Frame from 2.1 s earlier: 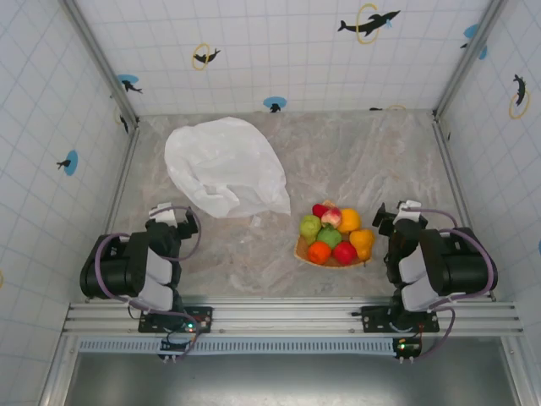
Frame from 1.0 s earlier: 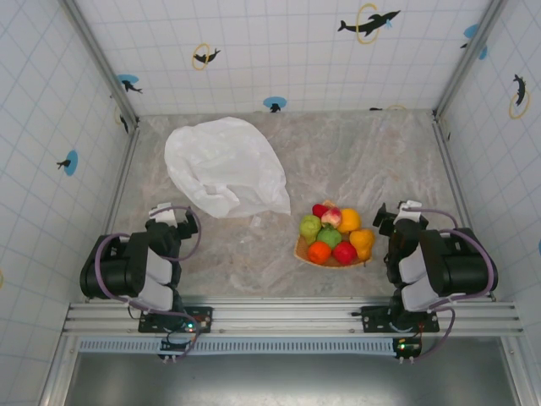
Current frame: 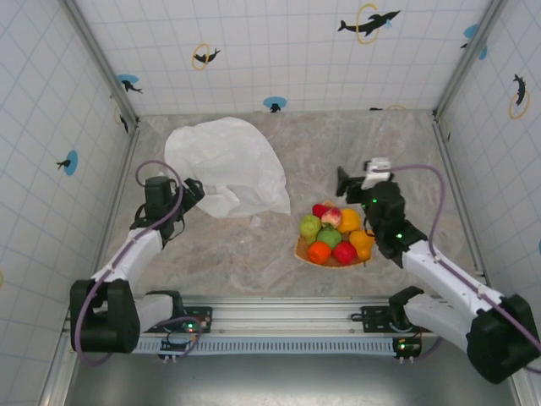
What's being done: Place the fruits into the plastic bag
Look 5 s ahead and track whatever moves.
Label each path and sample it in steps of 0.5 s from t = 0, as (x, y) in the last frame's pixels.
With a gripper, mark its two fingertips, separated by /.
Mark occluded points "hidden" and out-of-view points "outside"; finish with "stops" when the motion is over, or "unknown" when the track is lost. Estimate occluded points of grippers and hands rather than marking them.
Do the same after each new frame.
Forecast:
white plastic bag: (227, 167) (227, 167) (225, 168) (216, 176) (223, 178) (230, 180) (232, 180) (232, 182) (234, 183) (237, 183) (239, 183)
robot's left gripper: (180, 201)/(199, 183) (201, 211)/(211, 202) (211, 201)/(211, 201) (206, 213)/(208, 212) (186, 218)/(205, 209) (199, 190)/(220, 187) (213, 187)/(234, 200) (224, 184)/(232, 189) (232, 168)/(232, 168) stops
robot's right gripper: (340, 168)/(372, 166) (278, 203)/(303, 184) (268, 209)/(284, 192) (270, 192)/(270, 192) (281, 175)/(281, 175) (273, 184)/(274, 184) (272, 187)/(272, 187) (274, 183)/(274, 183) (276, 171)/(284, 169) (293, 178)/(317, 169) (278, 196)/(297, 189)

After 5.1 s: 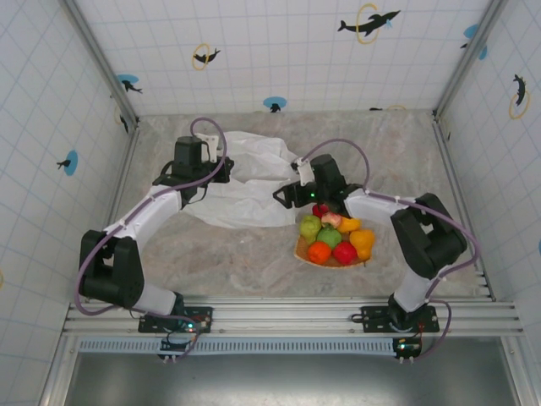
white plastic bag: (239, 183) (234, 188) (228, 192) (226, 193) (228, 193) (228, 193) (228, 193) (229, 193) (229, 193) (231, 193) (233, 194)
robot's right gripper: (274, 195)/(291, 188) (251, 221)/(252, 217) (245, 249)/(247, 242) (265, 225)/(284, 201) (315, 200)/(345, 198) (321, 209)/(347, 210) (321, 216)/(345, 217) (322, 216)/(343, 217) (323, 216)/(340, 217) (321, 207)/(338, 207) (272, 217)/(285, 210)

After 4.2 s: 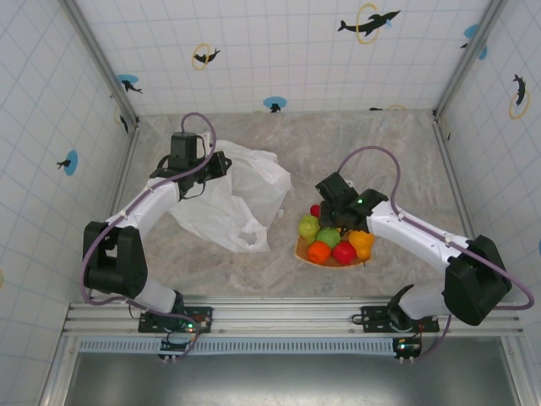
robot's left gripper: (231, 163)/(231, 162) (234, 160)/(234, 160) (238, 161)/(238, 161) (244, 165)/(244, 165) (247, 163)/(247, 162) (248, 163)/(248, 163) (247, 170)/(247, 170) stops
robot's right gripper: (323, 215)/(340, 216) (303, 203)/(319, 201) (265, 219)/(277, 210) (251, 203)/(264, 195) (245, 191)/(258, 189) (239, 186)/(258, 183) (263, 191)/(282, 182) (292, 216)/(317, 205) (296, 227)/(323, 221) (298, 230)/(322, 225) (299, 229)/(319, 224)

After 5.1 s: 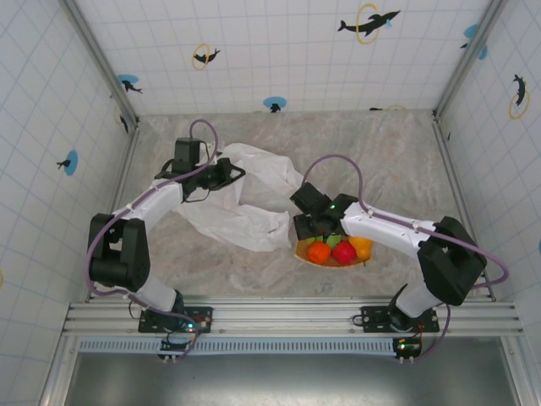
yellow-green pear: (309, 230) (295, 225) (281, 220) (266, 215) (261, 209) (261, 204) (265, 206) hidden hidden (249, 204) (248, 202)
robot's left gripper: (244, 173)/(244, 173) (245, 173)/(245, 173) (245, 173)/(245, 173) (248, 174)/(248, 174) (250, 174)/(250, 174) (253, 176)/(253, 176) (255, 178)/(255, 178) (255, 177)/(255, 177) (255, 177)/(255, 177) (253, 179)/(253, 179) (250, 178)/(250, 178)
robot's right gripper: (299, 228)/(319, 224) (290, 205)/(308, 199) (277, 216)/(292, 207) (259, 221)/(272, 210) (255, 210)/(271, 204) (254, 205)/(269, 204) (256, 204)/(271, 207) (240, 199)/(257, 206) (244, 201)/(262, 206) (259, 210)/(280, 206) (280, 216)/(301, 205)

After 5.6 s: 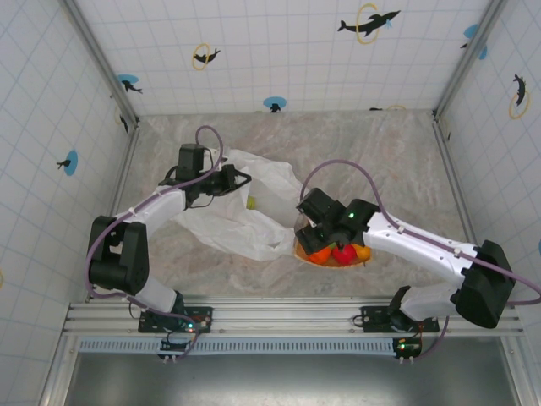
orange: (319, 252) (319, 252) (319, 252) (319, 252) (318, 250) (311, 239) (294, 217) (269, 213) (256, 206) hidden hidden
robot's right gripper: (302, 241)/(325, 228) (308, 248)/(331, 238) (310, 256)/(331, 245) (311, 259)/(329, 249) (313, 258)/(327, 250) (308, 244)/(321, 238) (292, 221)/(304, 217) (264, 219)/(275, 214) (249, 212)/(261, 210) (242, 218)/(259, 215) (256, 214)/(274, 208)

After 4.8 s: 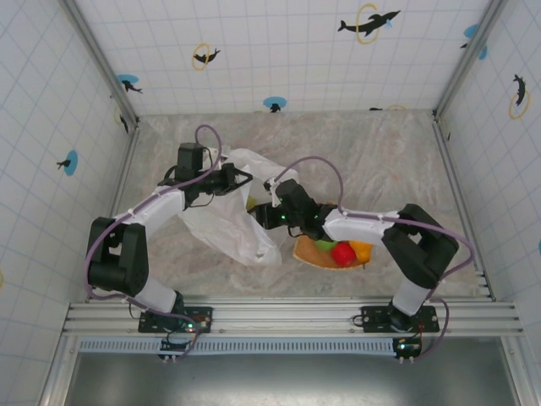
round green fruit: (325, 239) (325, 239) (325, 239) (325, 239) (325, 239) (325, 239) (324, 239) (323, 239) (323, 239) (311, 227) (287, 223)
robot's right gripper: (247, 214)/(264, 210) (276, 213)/(295, 206) (292, 221)/(309, 218) (310, 238)/(332, 227) (316, 244)/(337, 231) (315, 245)/(335, 232) (309, 245)/(330, 232) (312, 246)/(333, 231) (312, 246)/(330, 232) (303, 234)/(321, 223) (278, 227)/(295, 217)

